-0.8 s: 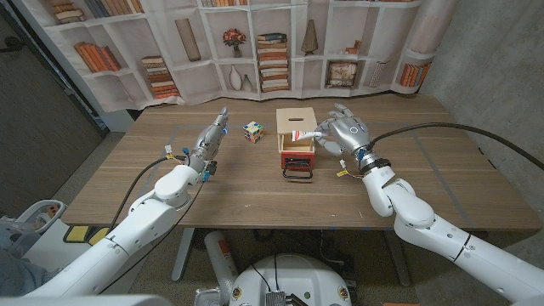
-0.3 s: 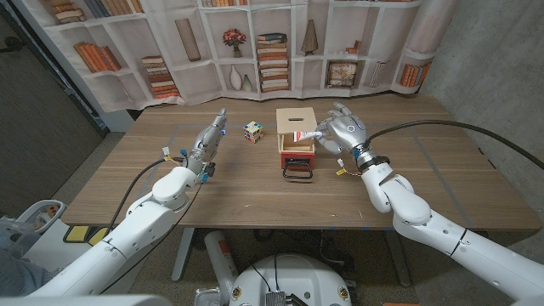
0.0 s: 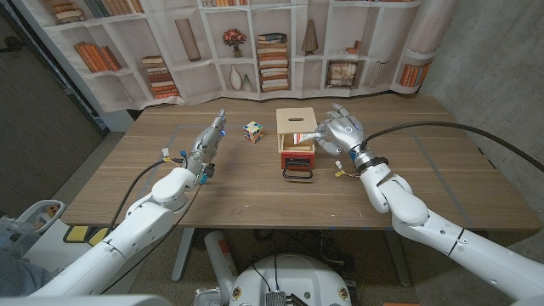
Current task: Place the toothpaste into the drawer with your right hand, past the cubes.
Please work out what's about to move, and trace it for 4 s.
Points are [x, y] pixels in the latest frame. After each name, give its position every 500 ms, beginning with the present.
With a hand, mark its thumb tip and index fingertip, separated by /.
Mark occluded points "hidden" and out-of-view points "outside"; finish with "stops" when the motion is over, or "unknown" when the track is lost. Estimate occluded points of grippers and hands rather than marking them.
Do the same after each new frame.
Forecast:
white toothpaste tube: [306, 137] [304, 141] [302, 143] [300, 144] hidden hidden [293, 150] stops
right hand: [315, 138]/[315, 133] [313, 142]/[314, 136] [311, 144]/[311, 138] [308, 144]/[308, 137] [307, 144]/[305, 133] [307, 143]/[302, 129] [306, 142]/[301, 124] [305, 139]/[303, 120] [305, 137]/[303, 118]

